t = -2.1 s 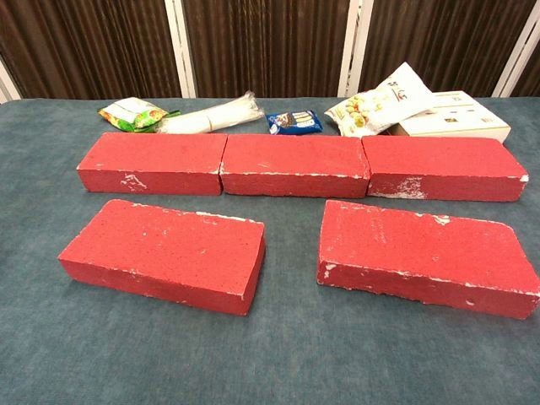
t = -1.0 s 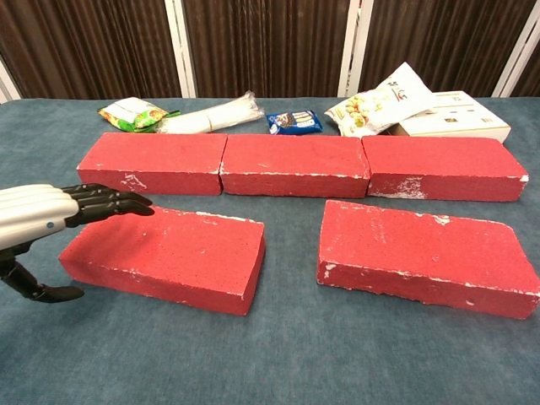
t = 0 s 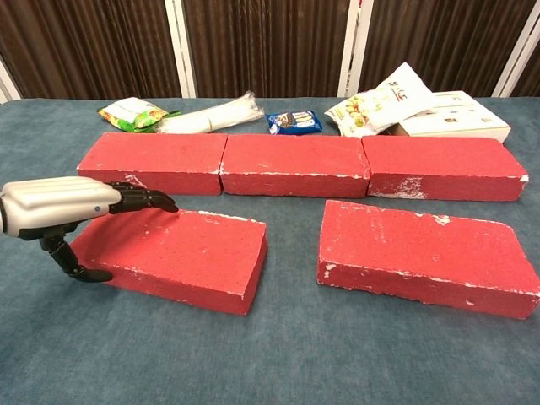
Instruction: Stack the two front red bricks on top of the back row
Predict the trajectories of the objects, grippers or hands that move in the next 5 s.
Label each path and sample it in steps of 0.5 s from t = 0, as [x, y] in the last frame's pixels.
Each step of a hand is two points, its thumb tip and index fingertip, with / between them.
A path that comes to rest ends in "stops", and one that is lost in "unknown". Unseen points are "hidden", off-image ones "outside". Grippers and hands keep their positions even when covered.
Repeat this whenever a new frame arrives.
red brick: [165, 255] [167, 253] [173, 245] [173, 187] [196, 138] [227, 127] [233, 134] [233, 137] [231, 139] stops
left robot hand: [112, 277]/[178, 210] [115, 273]/[181, 211] [119, 268]/[185, 198] [124, 216]/[178, 142] [157, 167]/[194, 99] [193, 151]/[221, 90] [199, 157]/[230, 98] [199, 160]/[230, 102] [198, 161]/[230, 105] [195, 160]/[230, 106] [165, 168]/[203, 107]

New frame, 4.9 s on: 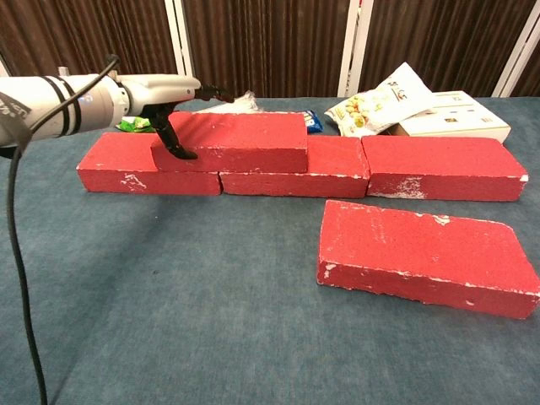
red brick: [425, 257] [425, 257] [422, 256] [421, 255] [419, 255] [417, 260] [408, 235] [407, 154] [421, 89] [414, 114] [405, 132]
left robot hand: [197, 157]/[234, 100] [35, 213]/[78, 135] outside outside outside outside outside outside outside outside outside
right robot hand: outside [538, 240]/[510, 163] [442, 283]/[404, 192] [399, 298]/[364, 203] [395, 295]/[363, 201] [388, 292]/[362, 203] [378, 267]/[357, 177] [383, 189]/[348, 106] [403, 119]/[361, 56] [399, 142]/[358, 81] [390, 158]/[350, 99]

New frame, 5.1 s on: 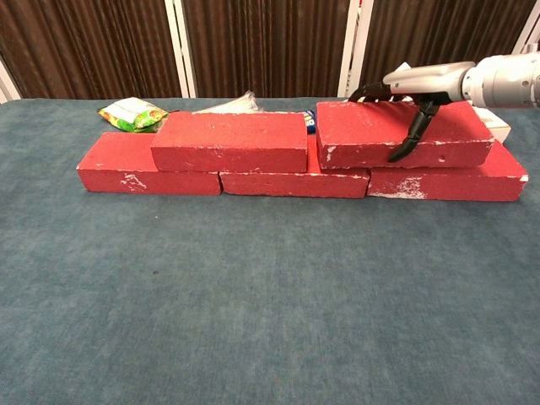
red brick: [402, 134] [397, 137] [394, 139] [394, 139] [394, 139] [397, 141] [393, 142] [393, 142] [393, 142] [393, 142] [386, 141]
right robot hand: [388, 160]/[348, 101] [383, 161]/[343, 105] [381, 164]/[339, 107] [380, 164]/[340, 107] [380, 164]/[340, 108] [381, 166]/[343, 109] [383, 168]/[342, 111] [407, 133]/[377, 65] [502, 127]/[485, 70] [483, 148]/[475, 119] [470, 153]/[462, 128]

